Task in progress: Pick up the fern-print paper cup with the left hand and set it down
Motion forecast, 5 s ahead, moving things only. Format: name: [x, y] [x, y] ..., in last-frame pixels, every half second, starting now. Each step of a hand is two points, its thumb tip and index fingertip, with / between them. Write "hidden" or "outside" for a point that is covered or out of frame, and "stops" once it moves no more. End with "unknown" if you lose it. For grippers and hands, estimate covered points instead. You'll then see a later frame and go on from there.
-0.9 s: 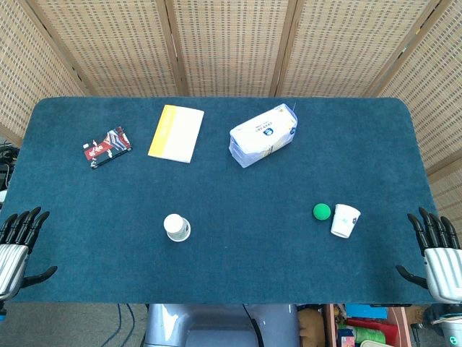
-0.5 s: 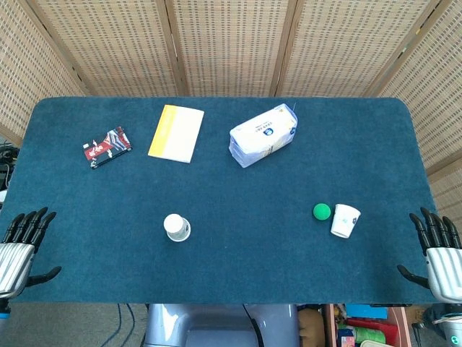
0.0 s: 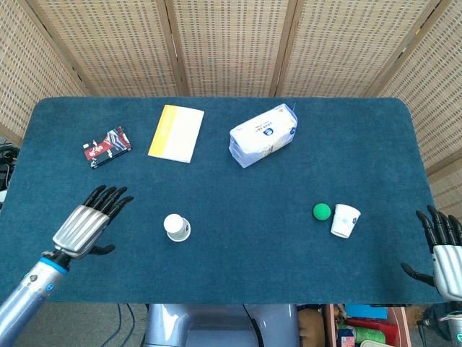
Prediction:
fern-print paper cup: [177, 227] [177, 227] [177, 227] [177, 227] [176, 227] [176, 224] [175, 220] [173, 224] [163, 217] [152, 208] [144, 220]
left robot hand: [114, 247]/[133, 197] [153, 240]/[168, 206] [167, 235]/[179, 210] [168, 234]/[178, 211] [169, 233]/[178, 212] [168, 231]/[177, 209] [166, 228]/[174, 205] [163, 231]/[171, 208] [153, 225]/[160, 202] [139, 216]/[145, 192] [133, 226]/[139, 204]

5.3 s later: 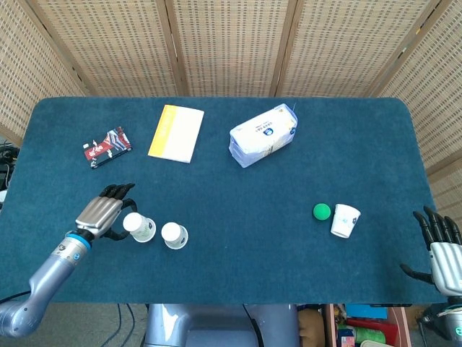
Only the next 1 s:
left robot hand: [129, 232]/[136, 211] [134, 232]/[144, 189] [74, 238]/[64, 182]

